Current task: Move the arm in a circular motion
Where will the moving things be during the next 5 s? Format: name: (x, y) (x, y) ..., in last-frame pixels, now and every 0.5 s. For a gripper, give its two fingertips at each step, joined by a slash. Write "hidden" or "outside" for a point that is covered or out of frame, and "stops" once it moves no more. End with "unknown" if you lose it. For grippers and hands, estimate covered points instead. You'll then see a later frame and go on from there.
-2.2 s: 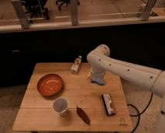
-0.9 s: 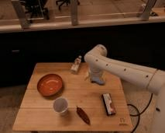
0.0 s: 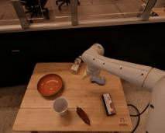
robot's right gripper: (100, 81)/(83, 81) (100, 79)/(83, 80) (100, 78)/(83, 79) (100, 76)/(83, 77) (100, 76)/(83, 77) (102, 77)/(85, 77) (104, 78)/(87, 78) (107, 80)/(90, 79) (108, 82)/(91, 82) (108, 84)/(90, 85) (107, 84)/(90, 86)

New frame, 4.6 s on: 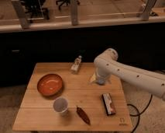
robot's right gripper: (108, 84)/(91, 85) (108, 85)/(90, 87) (106, 84)/(89, 87) (103, 82)/(86, 86) (99, 80)/(83, 85) (98, 78)/(82, 84) (96, 77)/(81, 83) (95, 76)/(79, 82) (94, 75)/(79, 81) (93, 74)/(78, 80) (92, 72)/(77, 77)

